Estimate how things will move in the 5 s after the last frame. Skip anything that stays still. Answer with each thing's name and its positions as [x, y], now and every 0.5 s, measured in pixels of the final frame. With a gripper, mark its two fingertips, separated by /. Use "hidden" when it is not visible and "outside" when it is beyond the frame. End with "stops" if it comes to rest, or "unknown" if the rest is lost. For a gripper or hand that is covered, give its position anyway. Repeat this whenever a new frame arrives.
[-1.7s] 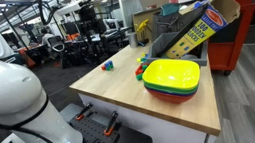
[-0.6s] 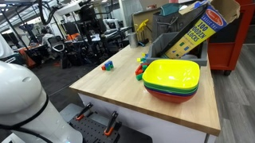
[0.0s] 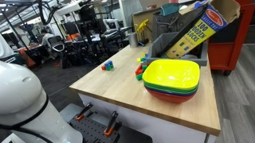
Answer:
gripper: [103, 42]/[91, 43] [103, 42]/[91, 43] [103, 42]/[91, 43] [103, 42]/[91, 43] [103, 42]/[91, 43] [106, 43]/[94, 44] [110, 45]/[98, 45] [114, 43]/[103, 44] [116, 44]/[106, 45] [120, 46]/[111, 46] [126, 50]/[119, 49]

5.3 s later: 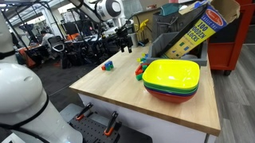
long red block: [139, 70] [139, 70] [139, 70] [139, 70] [139, 70] [140, 71] [139, 71] [128, 70] [126, 70] stops
gripper: [130, 52]/[123, 52] [134, 57]/[127, 56] [135, 63]/[128, 61] [136, 65]/[128, 65] [138, 69]/[128, 68] [139, 68]/[129, 69] [138, 69]/[128, 70] [127, 69]/[118, 69] [124, 67]/[114, 67] [128, 64]/[120, 62] [125, 69]/[119, 66]

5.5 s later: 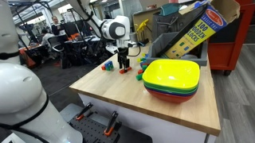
long red block: [126, 70] [121, 70] [116, 71] [111, 71] [104, 69] [99, 67] [98, 64] [97, 63] [97, 65] [97, 67] [98, 69]
gripper: [126, 72]/[121, 68] [125, 71]/[123, 70] [120, 71]/[119, 70] [111, 73]/[109, 71] [103, 71]/[100, 71] [100, 68]/[96, 68] [101, 65]/[96, 66] [100, 63]/[96, 64] [100, 65]/[95, 66] [99, 67]/[95, 69] [100, 69]/[97, 71]

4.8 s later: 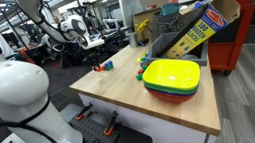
long red block: [97, 69] [98, 67] [96, 65] [93, 63] [92, 61] [98, 60] [105, 61] [104, 62] stops
gripper: [99, 68]/[96, 70] [100, 67]/[97, 69] [100, 66]/[96, 68] [95, 63]/[91, 64] [93, 60]/[90, 61] [99, 61]/[96, 61] [106, 63]/[104, 63] [105, 64]/[103, 64] stops

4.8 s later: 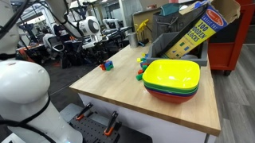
blue arch block: [108, 64] [108, 64] [109, 64] [116, 67] stops
gripper: [105, 65]/[103, 65] [105, 65]/[103, 65] [106, 64]/[101, 64] [107, 62]/[99, 63] [107, 57]/[99, 57] [116, 58]/[110, 57] [114, 61]/[110, 59] [114, 62]/[110, 59] [117, 61]/[113, 57] [119, 63]/[115, 60] [120, 63]/[116, 60]

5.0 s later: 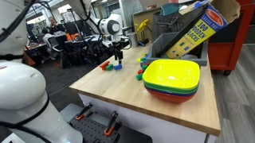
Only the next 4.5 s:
gripper: [120, 63]/[116, 60] [120, 63]/[116, 60] [120, 63]/[116, 60] [119, 63]/[115, 60] [119, 64]/[115, 61] [122, 63]/[118, 59] [123, 58]/[119, 55] [118, 65]/[115, 62] stops

